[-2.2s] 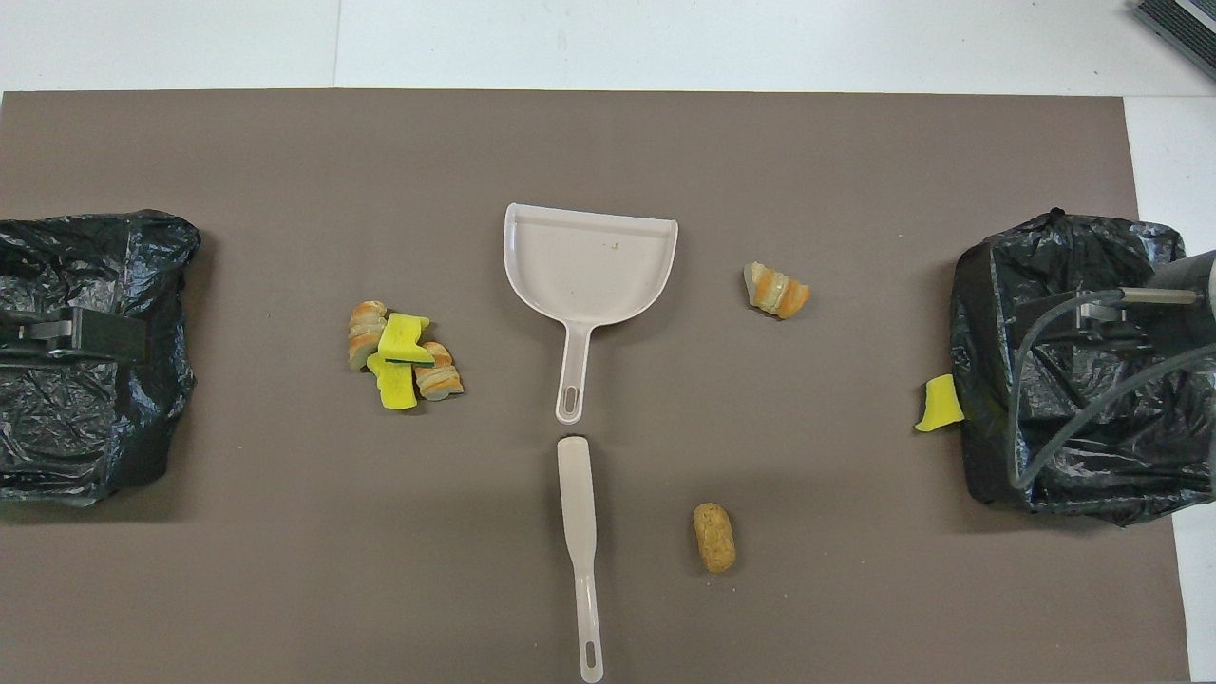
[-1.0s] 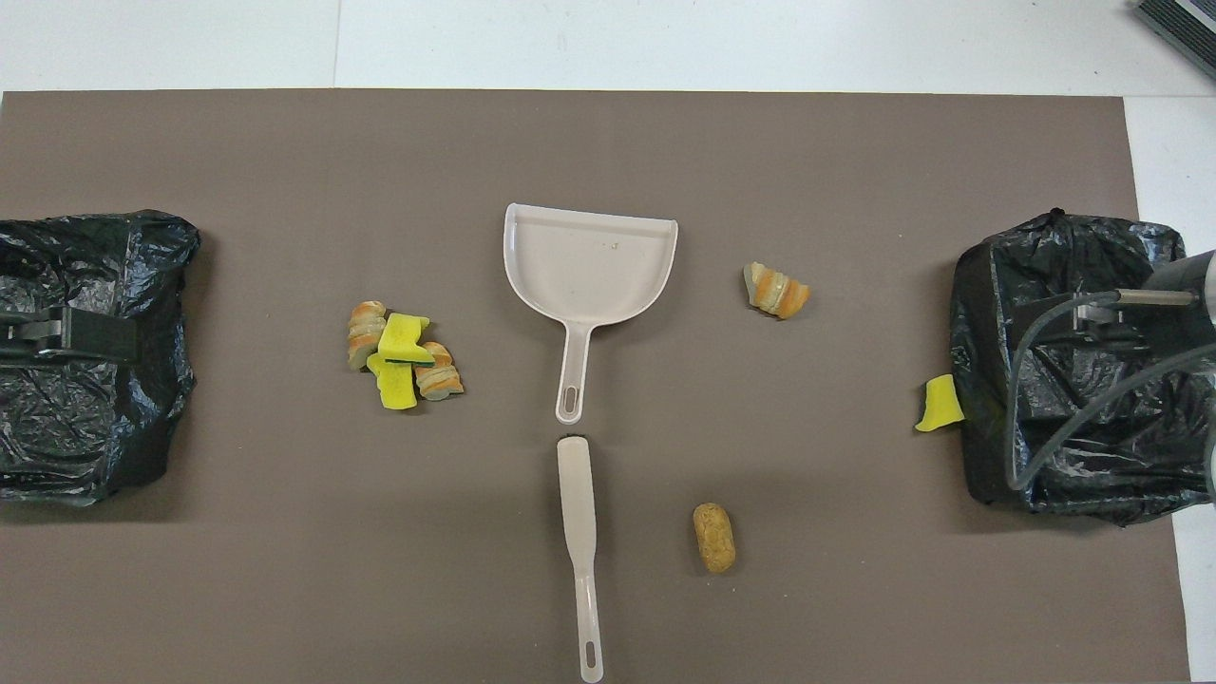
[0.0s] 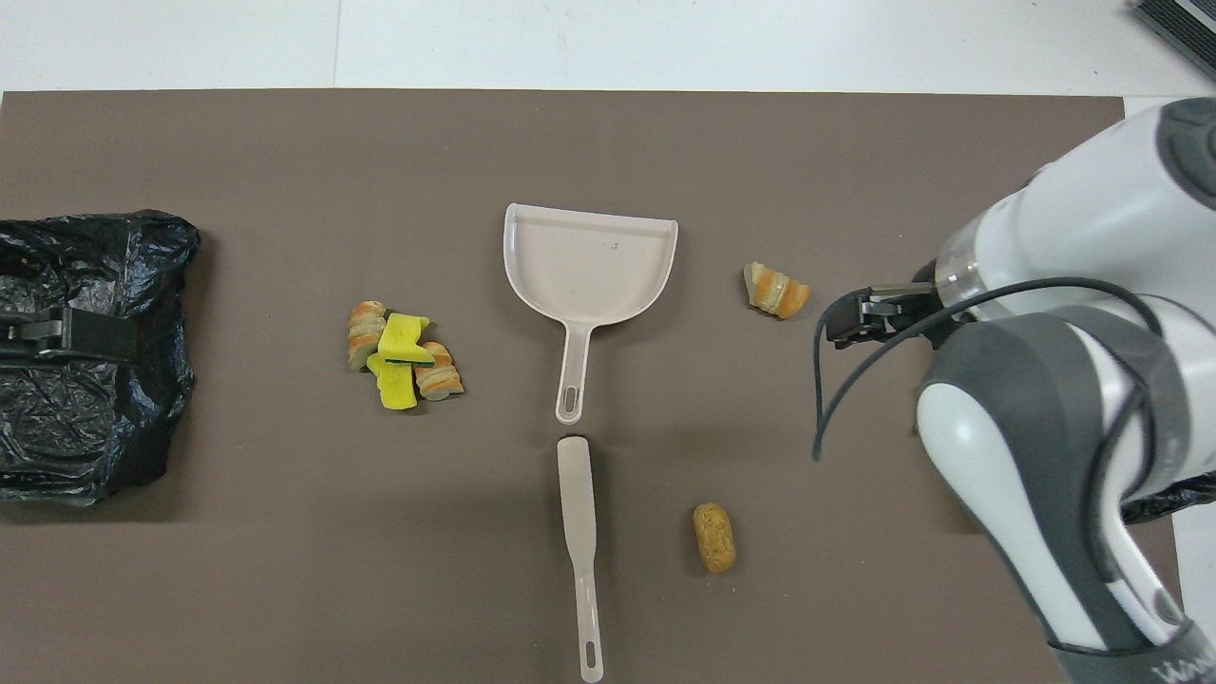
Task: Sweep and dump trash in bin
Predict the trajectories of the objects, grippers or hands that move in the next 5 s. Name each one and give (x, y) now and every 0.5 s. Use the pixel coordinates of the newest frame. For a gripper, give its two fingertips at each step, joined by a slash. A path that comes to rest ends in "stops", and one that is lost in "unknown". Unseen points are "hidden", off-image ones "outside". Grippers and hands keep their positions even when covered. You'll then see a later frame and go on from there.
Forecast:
beige dustpan: (587, 285) (587, 285) (587, 285) (587, 285) (586, 286) (584, 287) (605, 287) (643, 260) (675, 252) (696, 273) (705, 305)
robot's left gripper: (130, 350)/(12, 360) (130, 350)/(12, 360) (158, 366)/(44, 375) (263, 409)/(163, 408) (271, 435)/(172, 433) (271, 439)/(171, 437) (285, 446)/(187, 443) (390, 456)/(299, 455) (521, 523)/(435, 523) (599, 568)/(523, 570) (620, 590)/(546, 589)
robot's right gripper: (933, 337)/(843, 337) (778, 327)/(698, 319) (658, 355)/(585, 343) (623, 367)/(559, 356) (628, 371)/(572, 364) (622, 363)/(583, 359) (621, 360)/(596, 359) (672, 322)/(648, 324) (727, 309)/(705, 321) (800, 307)/(783, 325) (796, 318)/(790, 341)

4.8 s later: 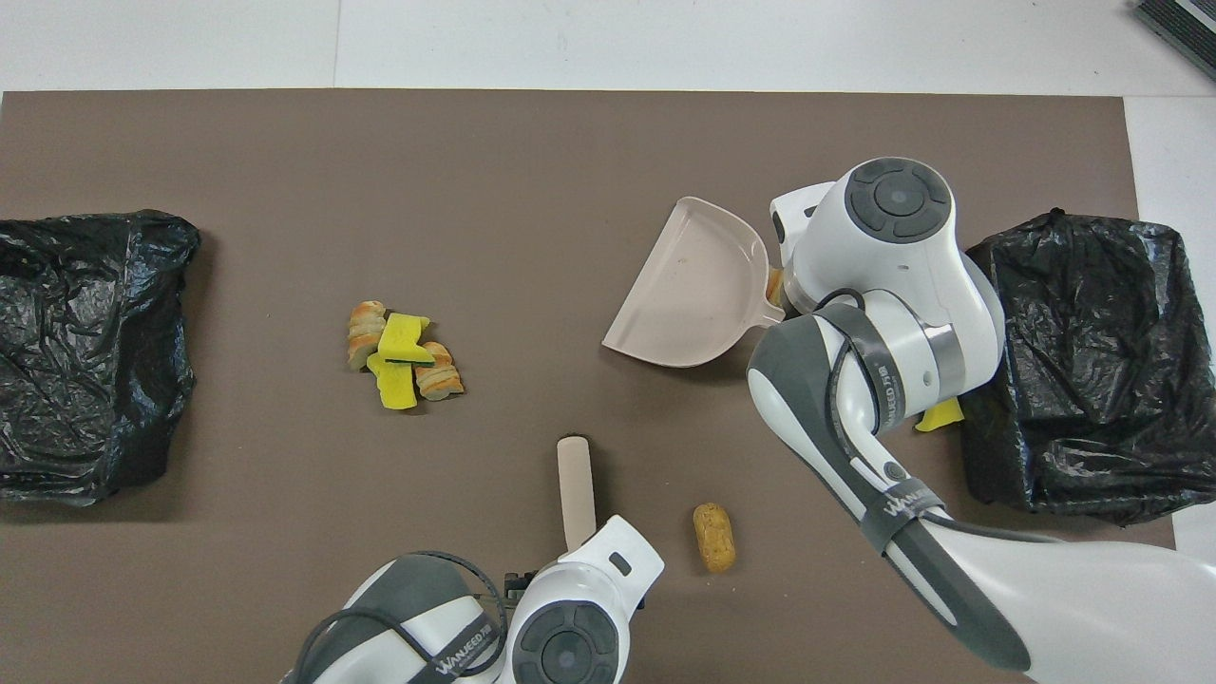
beige dustpan: (709, 291) (699, 329) (697, 332) (697, 334) (685, 338) (651, 350) (617, 365) (614, 378) (617, 383) (603, 389) (591, 389)
beige hand brush: (581, 551) (581, 551) (581, 551) (578, 556) (541, 544) (442, 491) (295, 390) (253, 348) (328, 381) (420, 429) (501, 457)
striped croissant piece: (367, 332) (367, 332) (367, 332) (367, 332) (367, 332) (367, 332) (367, 332) (370, 333) (382, 336) (462, 371) (535, 394)
striped croissant piece: (437, 372) (437, 372) (437, 372) (437, 372) (437, 372) (437, 372) (437, 372) (438, 373) (444, 374) (528, 400) (597, 421)
yellow sponge piece: (405, 338) (405, 338) (405, 338) (405, 338) (405, 338) (405, 338) (405, 338) (405, 340) (405, 345) (485, 373) (564, 398)
yellow sponge piece: (393, 382) (393, 382) (393, 382) (393, 382) (393, 382) (393, 382) (393, 382) (394, 383) (398, 388) (485, 420) (560, 443)
robot's left gripper: (615, 580)/(541, 580) (619, 591)/(548, 590) (618, 594)/(549, 592) (589, 595)/(568, 595) (566, 594)/(545, 594) (461, 541)/(439, 541) (293, 428)/(270, 427) (253, 392)/(231, 390) (337, 423)/(317, 421) (427, 470)/(407, 469) (515, 500)/(496, 499)
robot's right gripper: (795, 314)/(785, 336) (794, 322)/(790, 346) (792, 324)/(790, 348) (793, 326)/(790, 351) (784, 325)/(782, 350) (740, 329)/(739, 353) (698, 354)/(697, 379) (700, 359)/(699, 384) (703, 363)/(703, 387) (689, 370)/(690, 395) (677, 373)/(677, 397)

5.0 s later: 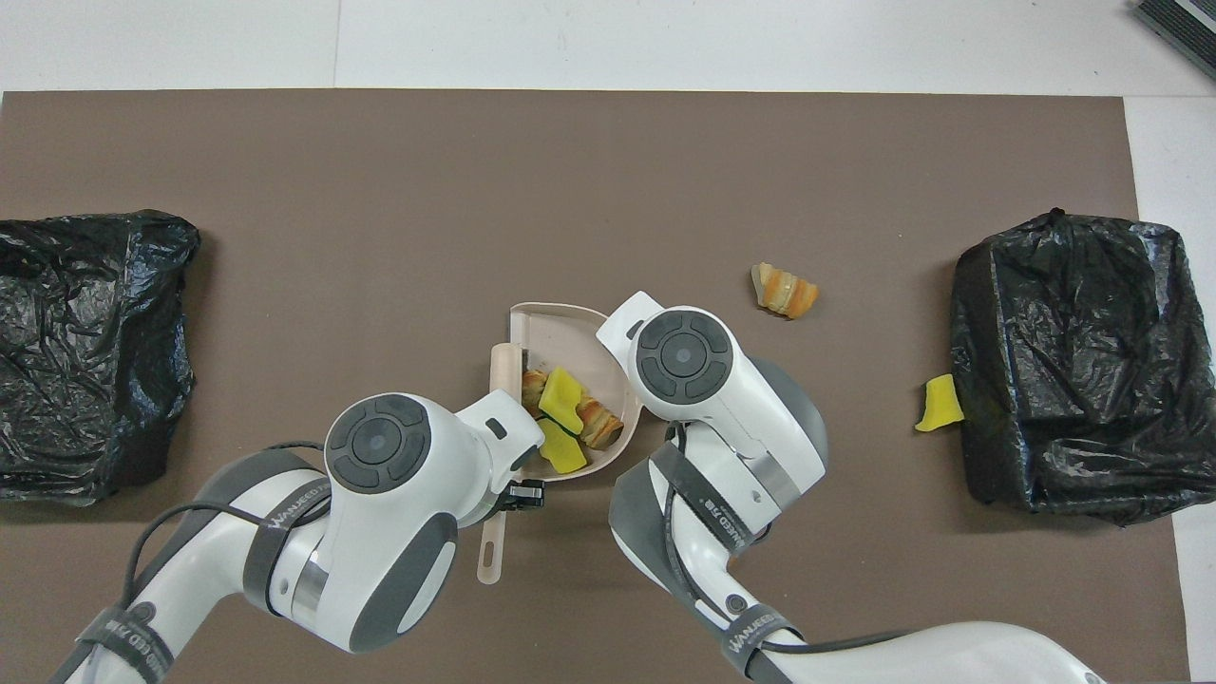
beige dustpan: (591, 389) (597, 384) (631, 363) (721, 337) (908, 336) (1088, 340) (1183, 368) (1194, 373) (1201, 360) (1162, 344) (1094, 313)
beige hand brush: (500, 458) (515, 450) (496, 428) (404, 396) (443, 448) (488, 503) (561, 562) (582, 578) (589, 580) stops
striped croissant piece: (534, 395) (547, 386) (566, 369) (656, 350) (837, 357) (1010, 366) (1099, 386) (1035, 375) (1043, 382) stops
striped croissant piece: (597, 422) (606, 412) (638, 390) (736, 371) (922, 370) (1102, 372) (1193, 396) (1126, 409) (1108, 429) hidden (1108, 429)
yellow sponge piece: (562, 399) (578, 384) (606, 363) (700, 340) (884, 339) (1062, 342) (1156, 370) (1082, 387) (1075, 410) stops
yellow sponge piece: (559, 445) (574, 431) (596, 416) (692, 397) (883, 398) (1066, 402) (1156, 431) (1084, 445) (1077, 464) stops
robot's left gripper: (511, 498)/(491, 497) (527, 490)/(507, 490) (512, 470)/(491, 471) (424, 443)/(399, 445) (404, 438)/(378, 439) (506, 552)/(482, 553) (575, 606)/(554, 607) (596, 622)/(576, 624) (603, 618)/(576, 620) (617, 595)/(547, 606) (569, 491)/(494, 513)
robot's right gripper: (676, 373)/(677, 397) (682, 369)/(681, 393) (727, 349)/(726, 374) (832, 319)/(832, 347) (1013, 291)/(1018, 320) outside outside outside outside outside outside/(1214, 388)

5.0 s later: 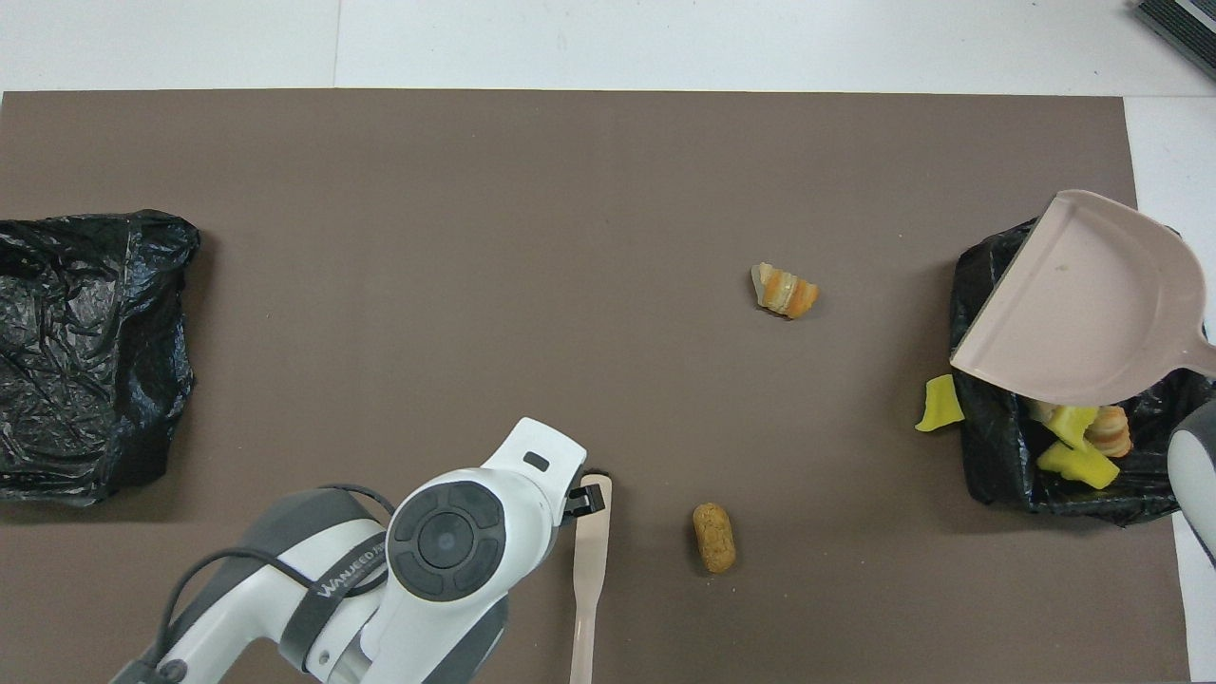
beige dustpan: (1106, 313) (979, 313) (811, 329) (692, 317) (621, 307) stops
robot's left gripper: (577, 502)/(503, 524) (454, 420)/(369, 438) (337, 389)/(249, 398) (238, 357)/(143, 359) (188, 292)/(83, 292) (219, 259)/(118, 262) (350, 250)/(255, 252) (494, 251)/(407, 256) (606, 310)/(529, 307) (630, 361)/(558, 353) (652, 392)/(583, 384)
robot's right gripper: outside (1064, 408)/(1034, 419) (835, 421)/(806, 423) (682, 407)/(655, 405) (632, 375)/(602, 374) (659, 393)/(586, 392) (648, 498)/(570, 493) (618, 591)/(543, 581) (616, 648)/(555, 640) (603, 650)/(565, 644) (599, 652)/(562, 645)

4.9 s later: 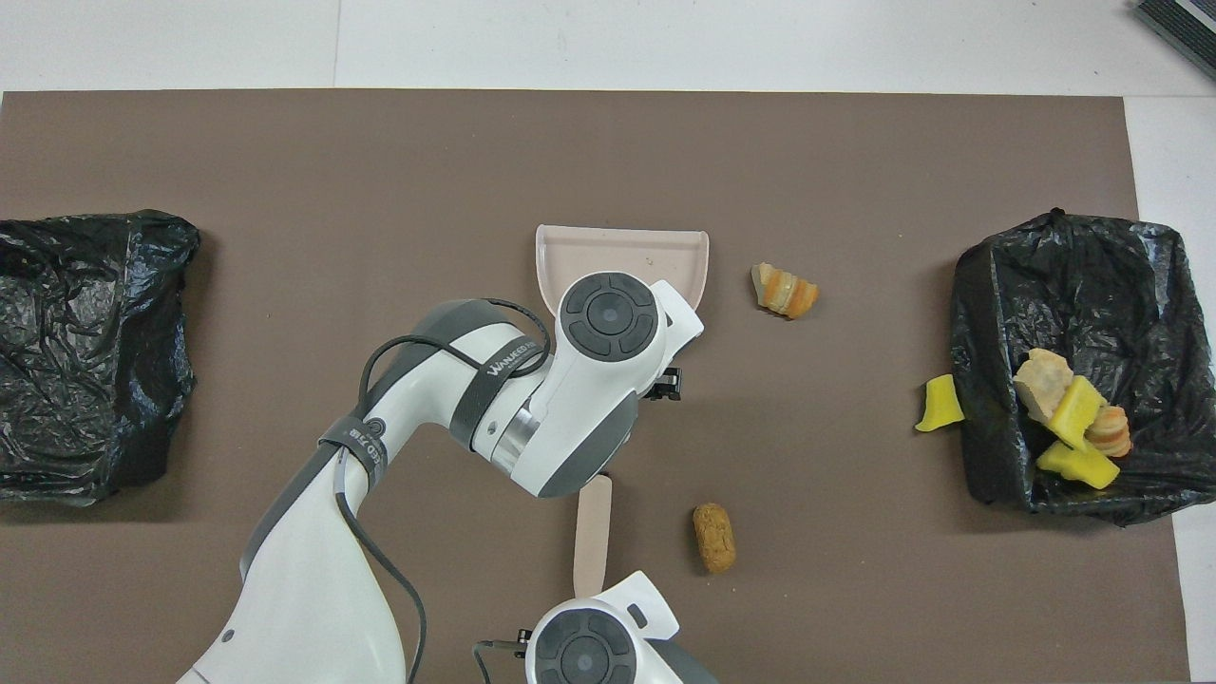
beige dustpan: (621, 304) (624, 303) (602, 278) (550, 267) (486, 318) (470, 421) (497, 470) (520, 473) (526, 471) stops
beige hand brush: (589, 585) (597, 587) (637, 589) (733, 573) (869, 524) (948, 482) (952, 473) (867, 485) (838, 467) (888, 423) (916, 357)
yellow sponge piece: (940, 405) (940, 405) (940, 405) (940, 405) (940, 405) (940, 405) hidden (851, 420) (818, 421) (802, 422) (802, 422)
robot's left gripper: (651, 390)/(581, 382) (632, 393)/(604, 390) (603, 375)/(579, 369) (508, 343)/(485, 331) (383, 396)/(367, 374) (341, 477)/(335, 450) (377, 512)/(372, 485) (411, 520)/(405, 495) (423, 519)/(416, 495) stops
robot's right gripper: (600, 654)/(562, 647) (592, 649)/(572, 646) (632, 655)/(611, 650) (727, 650)/(704, 644) (874, 577)/(850, 572) (946, 529)/(923, 525) (964, 524)/(941, 523) (904, 534)/(884, 537) (848, 526)/(827, 530) (918, 481)/(897, 486) (954, 402)/(933, 410)

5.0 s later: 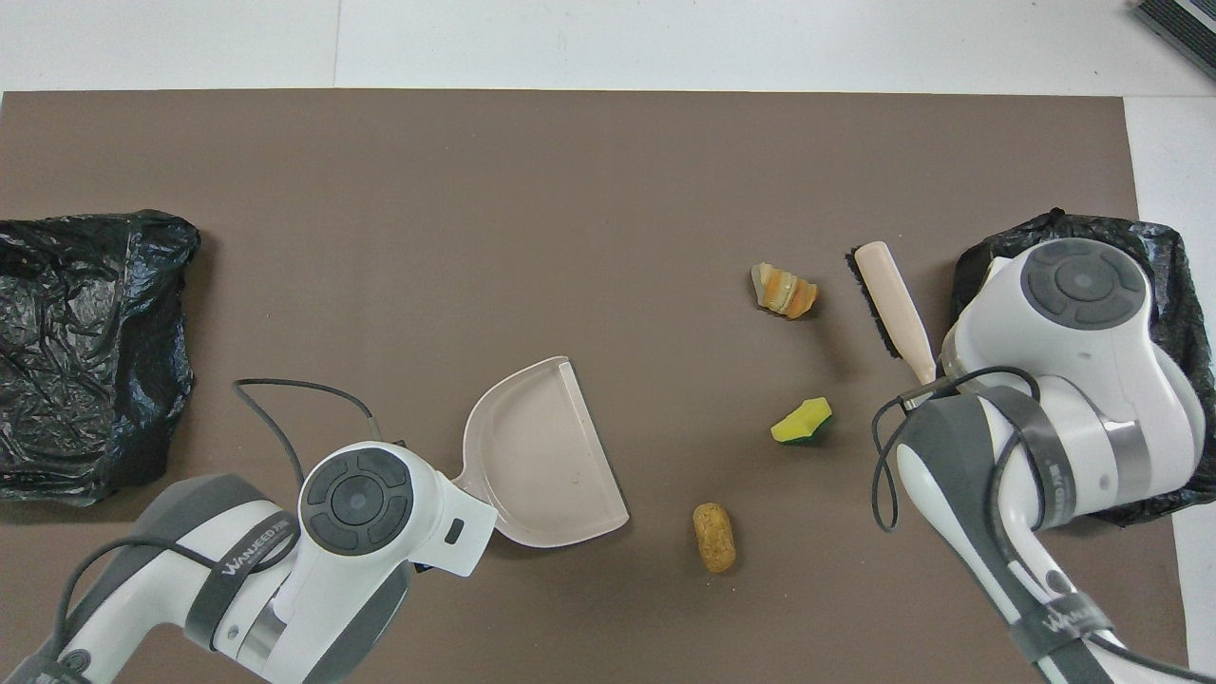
beige hand brush: (916, 353) (865, 323) (795, 368) (704, 432) (647, 476) (704, 465) (812, 429) (848, 457) (782, 443) (703, 443) (609, 478)
striped croissant piece: (783, 291) (783, 291) (721, 325) (644, 367) (605, 385) (606, 382) (606, 382) (606, 382) (606, 382) (602, 383) (564, 398)
yellow sponge piece: (802, 422) (802, 422) hidden (802, 422) (802, 422) hidden (802, 422) (802, 422) (743, 416) (667, 424) (572, 466)
robot's right gripper: (953, 397)/(932, 405) (899, 354)/(881, 363) (831, 399)/(814, 410) (729, 474)/(711, 482) (659, 548)/(640, 556) (728, 520)/(707, 525) (825, 481)/(802, 478) (851, 514)/(830, 508) (815, 493)/(795, 495) (731, 470)/(713, 476) (637, 529)/(618, 536)

